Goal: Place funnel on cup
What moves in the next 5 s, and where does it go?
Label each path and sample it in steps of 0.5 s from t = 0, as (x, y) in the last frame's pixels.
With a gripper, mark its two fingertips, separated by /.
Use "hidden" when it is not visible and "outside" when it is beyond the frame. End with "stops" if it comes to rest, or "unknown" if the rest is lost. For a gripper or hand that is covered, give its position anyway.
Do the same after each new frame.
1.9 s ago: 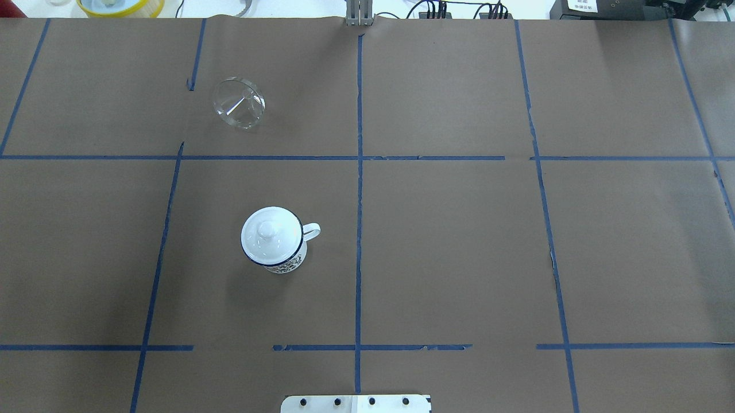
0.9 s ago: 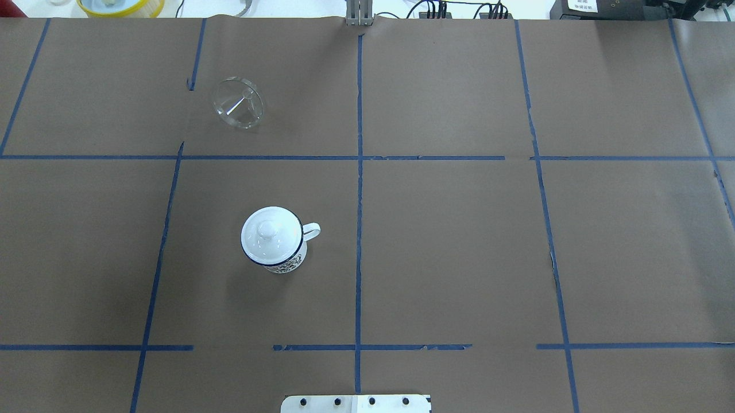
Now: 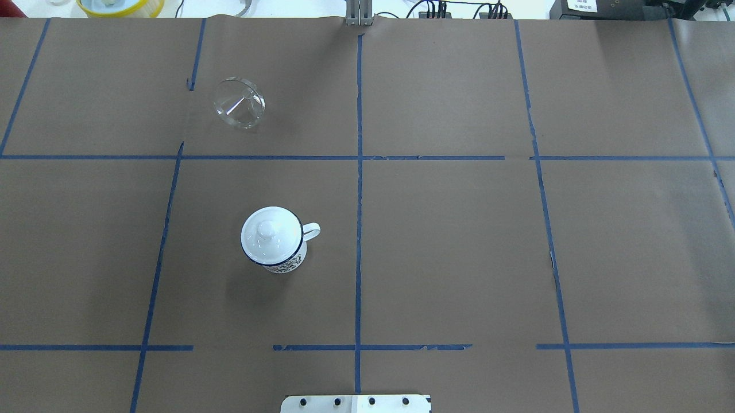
robot's left gripper: outside (107, 107)/(153, 108) (229, 176)/(279, 166) (249, 211)/(300, 202) (245, 220)/(294, 212) (242, 222)/(291, 215) (246, 223)/(287, 217) (261, 223)/(274, 221) (258, 223)/(277, 221) (244, 228)/(289, 222) (248, 235)/(291, 230)

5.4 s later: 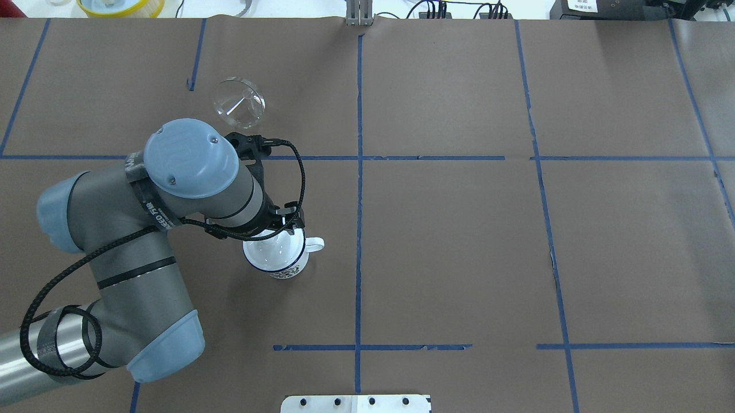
white round lid with knob: (273, 242) (268, 242) (228, 239) (188, 236) (175, 244) (181, 251) (185, 255) stops
robot's left gripper: (249, 235)/(290, 230) (259, 234)/(280, 232) (249, 225)/(268, 223) (179, 219)/(201, 219) (158, 234)/(176, 236) (170, 243)/(186, 246) (173, 248)/(189, 251) (172, 241)/(202, 245) (198, 190)/(240, 175) (242, 138)/(263, 102) (246, 125)/(258, 90)

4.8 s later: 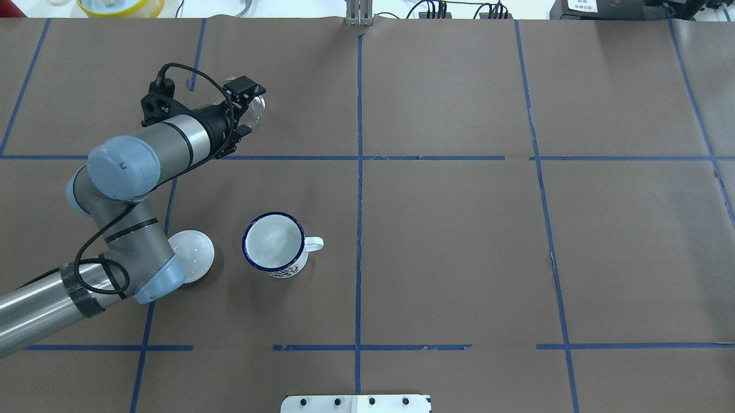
clear glass funnel: (239, 103) (239, 103) (239, 103) (239, 103) (236, 96) (254, 75) (264, 99) (253, 159) (238, 224) (261, 229) (270, 234)
robot's left gripper: (248, 127)/(262, 91) (241, 119)/(251, 84) (234, 98)/(241, 67) (235, 89)/(240, 63) (240, 75)/(240, 73) (257, 49)/(257, 47) (281, 48)/(282, 46) (276, 134)/(278, 132) (270, 201)/(271, 200) (287, 203)/(289, 202) (296, 217)/(298, 216)

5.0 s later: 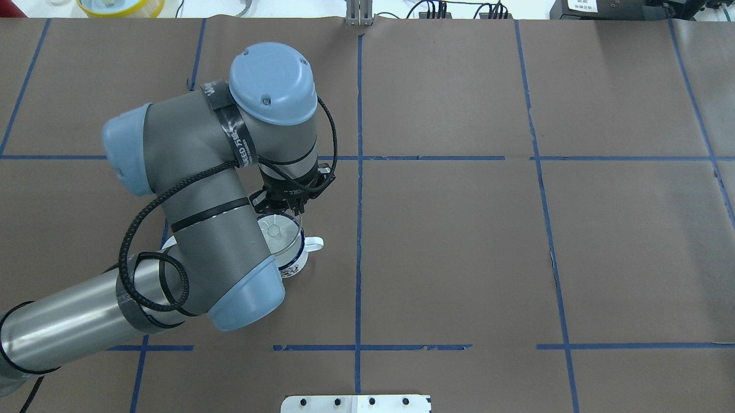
robot's left gripper: (296, 215)/(298, 215) (294, 224)/(296, 223) (293, 226)/(295, 226) (294, 227)/(299, 225) (281, 230)/(314, 217) (227, 203)/(280, 194) (96, 145)/(150, 151) outside outside outside outside

